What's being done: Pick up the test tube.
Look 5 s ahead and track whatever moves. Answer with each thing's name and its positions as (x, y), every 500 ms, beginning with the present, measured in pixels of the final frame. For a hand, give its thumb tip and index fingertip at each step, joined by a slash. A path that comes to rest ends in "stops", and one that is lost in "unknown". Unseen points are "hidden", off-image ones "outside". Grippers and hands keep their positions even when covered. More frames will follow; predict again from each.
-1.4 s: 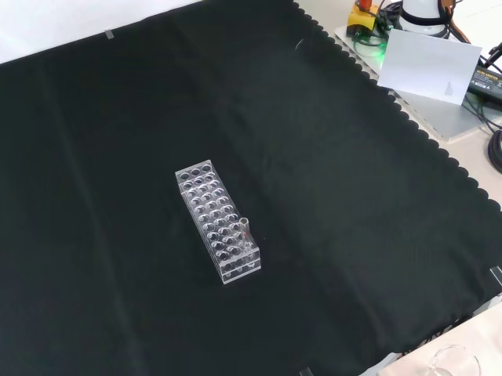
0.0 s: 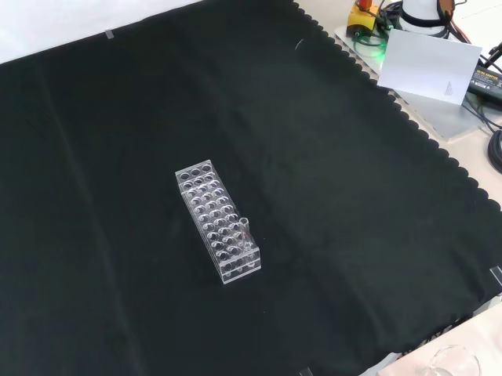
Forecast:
white five-fingered robot hand: outside outside (238, 11)/(162, 0) (216, 85)/(143, 82) (224, 131)/(155, 139) (233, 169)/(168, 186) (249, 190)/(188, 214) (267, 202)/(209, 228) (273, 215)/(223, 242) (253, 227)/(213, 251) (247, 226)/(224, 241)

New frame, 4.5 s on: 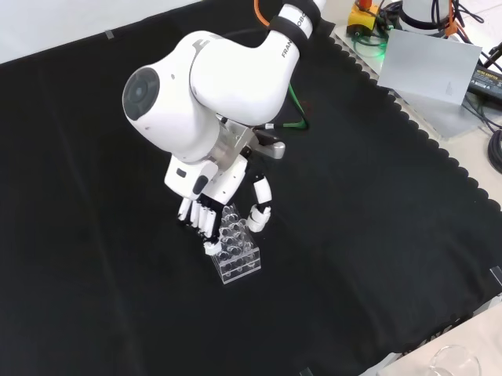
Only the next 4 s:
clear glass test tube: (247, 241) (244, 244) (245, 244) (245, 244) (246, 242) (246, 239) (245, 233) (239, 226) (231, 218)
white five-fingered robot hand: (253, 227)/(213, 251) (247, 226)/(224, 241) (249, 224)/(228, 237) (247, 227)/(232, 238) (256, 231)/(244, 237) (255, 230)/(245, 237) (254, 225)/(245, 231) (249, 219)/(237, 225) (240, 210)/(228, 216)

